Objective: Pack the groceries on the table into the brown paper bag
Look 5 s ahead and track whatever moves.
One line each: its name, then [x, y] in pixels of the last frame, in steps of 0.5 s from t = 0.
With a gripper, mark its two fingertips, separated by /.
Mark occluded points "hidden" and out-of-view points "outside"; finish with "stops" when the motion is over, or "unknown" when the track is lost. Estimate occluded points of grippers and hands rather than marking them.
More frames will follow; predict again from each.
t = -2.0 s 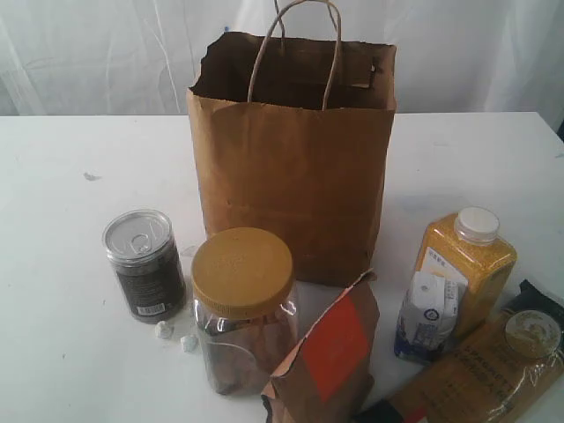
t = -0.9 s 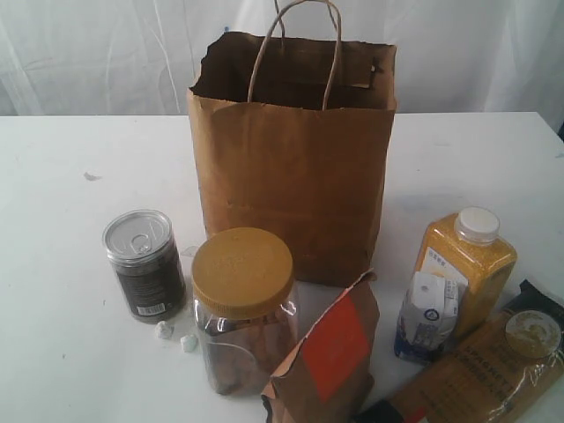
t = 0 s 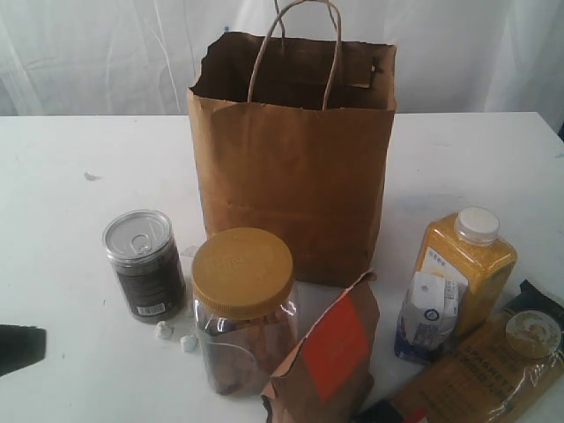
clear jar with gold lid: [245, 310] [245, 310] [245, 310] [247, 309] [251, 306] [255, 303] stops
robot's left gripper: [15, 295]/[28, 291] [113, 324]/[151, 326] [140, 338]/[175, 357] [142, 296]/[180, 318] [156, 319]/[191, 344] [159, 321]/[173, 330] [150, 234]/[161, 238] outside outside outside outside

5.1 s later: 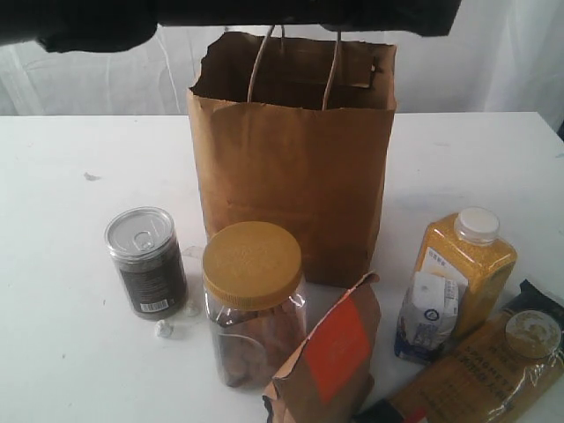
robot's left gripper: outside outside outside/[324, 2] outside outside outside [93, 82]/[140, 89] [99, 272]/[139, 279] [102, 296]/[141, 301] [119, 300]/[156, 314] [140, 309]/[175, 323]

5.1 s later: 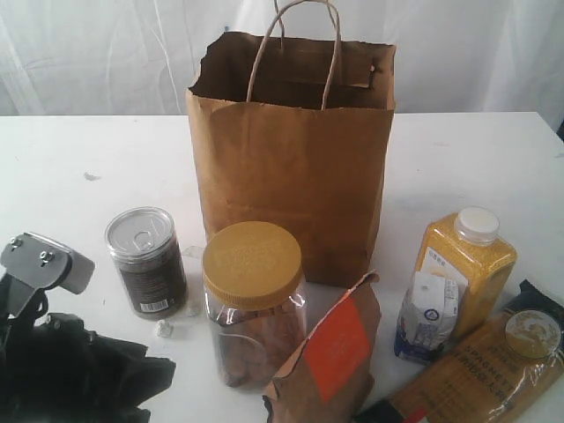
robot's left gripper: [138, 303]/[173, 311] [86, 291]/[141, 294] [117, 293]/[176, 296] [141, 300]/[194, 300] [142, 293]/[190, 291] [164, 290]/[181, 290] [172, 259]/[186, 260] [184, 154]/[197, 154] [349, 115]/[366, 116] [435, 11]/[454, 14] outside

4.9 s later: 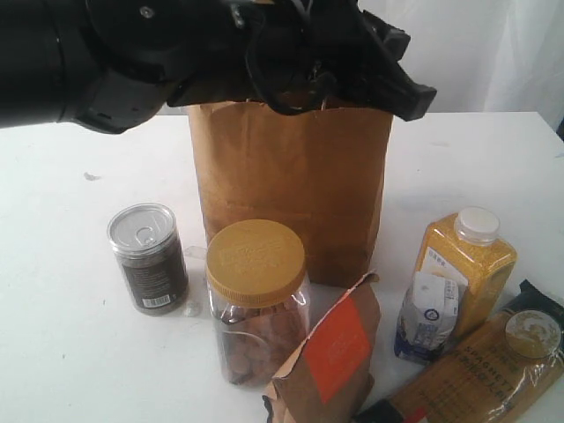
robot's left gripper: outside outside/[329, 5] outside/[356, 23] outside outside outside outside outside [249, 108]/[253, 110] [153, 226]/[158, 227] [176, 315]/[180, 316]

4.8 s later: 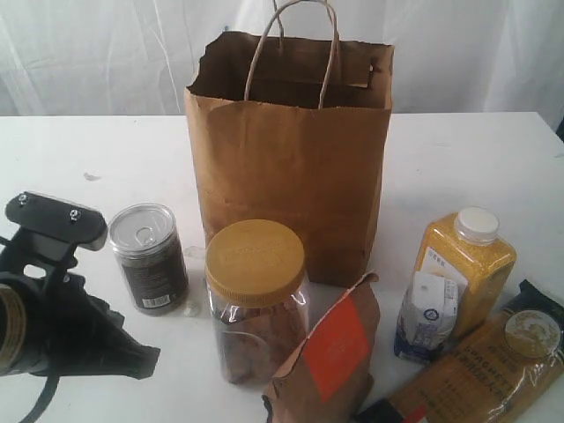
dark can with silver lid: [149, 259] [149, 259] [149, 257] [148, 254] [151, 250] stops
clear jar with gold lid: [257, 300] [257, 300] [261, 298] [265, 297] [272, 293] stops
small white wrapped candy: [191, 309] [191, 309] hidden hidden [211, 279] stops
robot's left gripper: [158, 309]/[162, 310] [195, 305]/[200, 305] [198, 294]/[236, 299] [206, 294]/[244, 298] [217, 290]/[254, 296] [216, 295]/[233, 298] [202, 219]/[218, 221] [153, 83]/[170, 82] outside [222, 0]/outside [223, 12]/[265, 5]

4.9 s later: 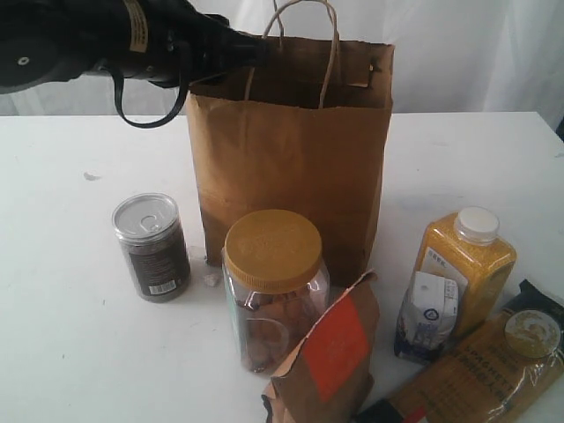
robot's left gripper: [225, 10]/[266, 3] outside [14, 77]/[19, 77] outside outside outside outside outside stops

